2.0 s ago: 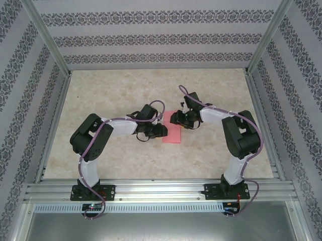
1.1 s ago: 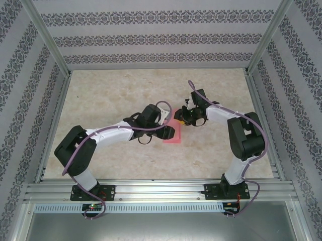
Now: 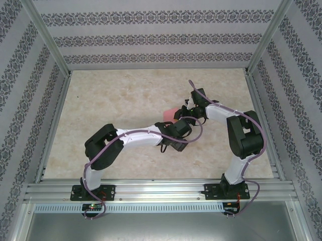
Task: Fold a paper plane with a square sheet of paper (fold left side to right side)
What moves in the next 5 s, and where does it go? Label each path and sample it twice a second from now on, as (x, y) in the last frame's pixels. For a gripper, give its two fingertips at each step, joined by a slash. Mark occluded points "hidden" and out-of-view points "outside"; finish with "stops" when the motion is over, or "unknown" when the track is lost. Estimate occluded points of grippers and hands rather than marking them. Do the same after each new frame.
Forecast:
robot's left gripper: (171, 135)/(182, 143) (173, 138)/(176, 140) (175, 138)/(175, 138) (172, 138)/(172, 138) (168, 133)/(169, 133) (166, 132)/(167, 133) (165, 133)/(166, 133) (164, 131)/(165, 132) stops
robot's right gripper: (173, 119)/(176, 121) (174, 120)/(176, 122) (174, 121)/(177, 123) (184, 109)/(190, 114) (178, 132)/(180, 133) (178, 140)/(179, 140) stops

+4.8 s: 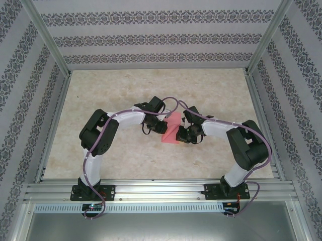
robot's right gripper: (177, 140)/(178, 141) (177, 140)/(178, 141) (177, 140)/(178, 141) (177, 140)/(178, 141) (175, 132)/(177, 133) (170, 127)/(172, 128) (170, 128)/(172, 129) (171, 129)/(173, 130) (170, 127)/(171, 128) (170, 128)/(172, 129) (171, 129)/(172, 130)

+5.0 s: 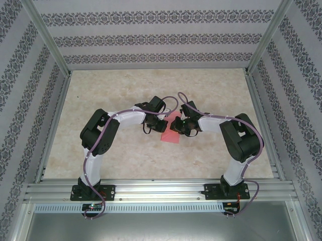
robot's left gripper: (163, 129)/(163, 130) (163, 129)/(163, 129) (158, 127)/(162, 128) (165, 133)/(169, 134) (165, 138)/(169, 138) (164, 137)/(169, 138) (164, 139)/(168, 139) (163, 139)/(167, 139) stops
robot's right gripper: (171, 129)/(172, 130) (171, 129)/(173, 130) (171, 129)/(173, 130) (171, 129)/(173, 130) (171, 129)/(173, 130) (171, 129)/(173, 130) (171, 129)/(173, 130) (172, 129)/(173, 130) (175, 128)/(175, 128) (169, 135)/(169, 135) (167, 134)/(167, 134)

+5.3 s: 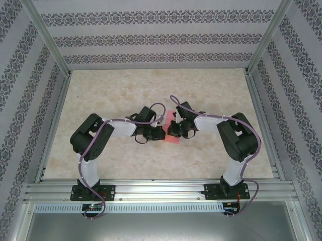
robot's left gripper: (164, 139)/(165, 139) (164, 139)/(165, 139) (164, 139)/(165, 138) (168, 133)/(170, 133) (173, 133)/(174, 133) (169, 137)/(170, 137) (162, 142)/(164, 142) (160, 126)/(166, 125) (166, 127)/(170, 126) (168, 126)/(168, 126) (168, 124)/(168, 124)
robot's right gripper: (168, 135)/(168, 135) (174, 132)/(174, 132) (180, 128)/(180, 128) (181, 127)/(181, 127) (181, 127)/(181, 127) (181, 127)/(181, 127) (180, 127)/(181, 127) (185, 114)/(195, 116) (188, 120)/(201, 125) (183, 120)/(195, 125) (175, 121)/(183, 126)

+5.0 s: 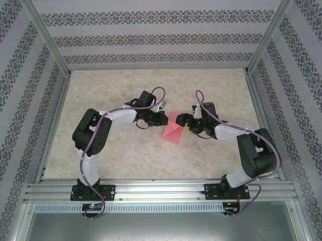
pink folded paper sheet: (175, 127) (174, 127) (174, 126) (174, 109) (173, 91) (171, 91) (172, 92) hidden (155, 125) (162, 129) (167, 130)
robot's left gripper: (168, 124)/(168, 124) (166, 125)/(168, 124) (156, 125)/(162, 123) (148, 124)/(158, 119) (159, 106)/(163, 100) (166, 100)/(166, 97) (166, 100)/(166, 100) (157, 114)/(157, 114) (149, 126)/(150, 126) (164, 135)/(169, 137) (163, 126)/(173, 127)
robot's right gripper: (175, 121)/(184, 126) (174, 121)/(178, 124) (175, 122)/(176, 123) (176, 111)/(176, 111) (176, 90)/(176, 90) (175, 90)/(175, 90) (177, 92)/(179, 93) (199, 100)/(213, 107) (206, 108)/(221, 117) (205, 116)/(219, 124) (186, 121)/(198, 129)

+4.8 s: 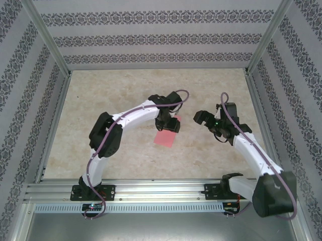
robot's left gripper: (166, 130)/(175, 132) (152, 126)/(161, 124) (151, 128)/(159, 125) (151, 127)/(158, 125) (154, 130)/(160, 128) (155, 130)/(162, 127) (158, 131)/(164, 129) (160, 132)/(164, 130) (160, 132)/(161, 132) (161, 131)/(162, 130) (162, 130)/(162, 130)
robot's right gripper: (195, 118)/(208, 126) (175, 120)/(184, 125) (169, 117)/(176, 121) (165, 115)/(172, 118) (166, 116)/(172, 118) (166, 116)/(172, 118) (166, 116)/(172, 118) (166, 116)/(172, 118) (168, 117)/(175, 120) (167, 133)/(176, 131) (160, 150)/(169, 143)

